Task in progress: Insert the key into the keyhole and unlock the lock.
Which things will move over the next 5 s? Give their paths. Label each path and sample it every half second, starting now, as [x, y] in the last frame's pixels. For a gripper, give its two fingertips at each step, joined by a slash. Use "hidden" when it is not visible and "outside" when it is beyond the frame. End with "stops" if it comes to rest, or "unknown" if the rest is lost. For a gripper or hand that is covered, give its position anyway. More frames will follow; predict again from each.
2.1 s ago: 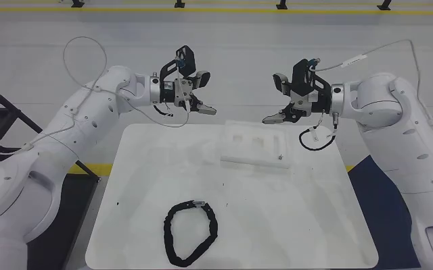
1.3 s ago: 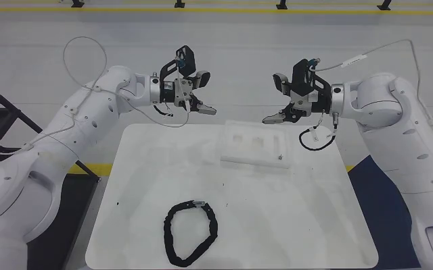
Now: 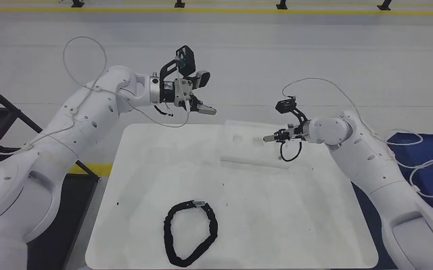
small metal key: [280, 157] [280, 157] [280, 157] [280, 157] [280, 157] [280, 157] [277, 156] [274, 148] [270, 148] stops
robot's right gripper: [263, 140]/[287, 131] [260, 146]/[285, 143] [258, 151]/[284, 148] [260, 155]/[289, 154] [263, 156]/[286, 156] [268, 156]/[282, 157] [277, 158]/[277, 158] [278, 152]/[278, 152] [266, 145]/[267, 145] [262, 149]/[262, 149] [271, 147]/[271, 146]

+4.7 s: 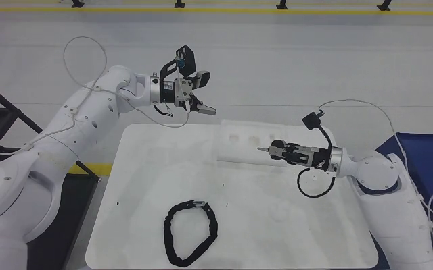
black chain lock: [191, 232] [191, 232] [191, 232] [191, 232] [191, 232] [191, 232] [191, 232] [191, 232] [191, 232] [199, 215] [209, 194]
robot's left gripper: [209, 77]/[215, 115] [209, 77]/[216, 115] [206, 118]/[210, 152] [207, 151]/[205, 186] [207, 152]/[204, 188] [199, 160]/[197, 196] [197, 184]/[186, 223] [200, 186]/[188, 224] [202, 195]/[195, 217] [202, 201]/[201, 202] [214, 176]/[214, 178]

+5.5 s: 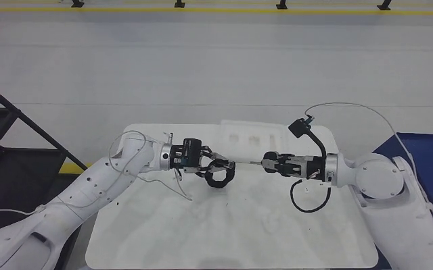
small metal key: [259, 163] [259, 167] [257, 170] [255, 173] [252, 175] [252, 175] [250, 174] [248, 172] [248, 170] [249, 166] [249, 161]
black chain lock: [220, 173] [221, 174] [222, 176] [224, 179] [227, 181] [227, 181] [227, 182] [228, 184] [229, 184] [228, 183] [226, 180]
robot's left gripper: [229, 163]/[229, 165] [232, 162]/[232, 163] [234, 164]/[234, 166] [240, 169]/[240, 170] [241, 170]/[241, 172] [241, 171]/[241, 173] [241, 171]/[241, 173] [240, 171]/[240, 173] [241, 170]/[241, 172] [241, 170]/[241, 171] [235, 161]/[235, 162]
robot's right gripper: [260, 162]/[260, 162] [259, 162]/[260, 162] [257, 170]/[257, 170] [252, 174]/[253, 174] [250, 174]/[250, 174] [250, 172]/[251, 172] [248, 171]/[249, 171] [246, 169]/[247, 169] [244, 168]/[245, 168] [244, 166]/[246, 165] [245, 182]/[261, 151]

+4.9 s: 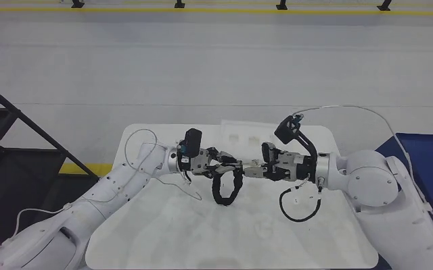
small metal key: [250, 163] [247, 154] [249, 154] [251, 155] [251, 157] [250, 160] [249, 162] [249, 162] [249, 163] [246, 164] [233, 165]
black chain lock: [227, 182] [223, 173] [223, 174] [224, 175] [224, 176] [224, 177] [223, 178] [224, 178] [225, 180] [228, 186] [220, 188]
robot's left gripper: [237, 164]/[237, 165] [233, 155]/[233, 157] [234, 156]/[234, 157] [236, 156]/[236, 158] [238, 158]/[238, 159] [236, 161]/[235, 162] [236, 164]/[236, 165] [236, 163]/[236, 165] [238, 165]/[237, 166] [234, 164]/[234, 165] [221, 166]/[221, 167]
robot's right gripper: [243, 174]/[259, 151] [249, 187]/[262, 151] [250, 188]/[266, 145] [239, 196]/[254, 148] [237, 195]/[251, 148] [246, 189]/[258, 141] [246, 171]/[251, 152] [244, 166]/[247, 156] [244, 162]/[245, 161] [241, 169]/[246, 157] [246, 186]/[261, 142]

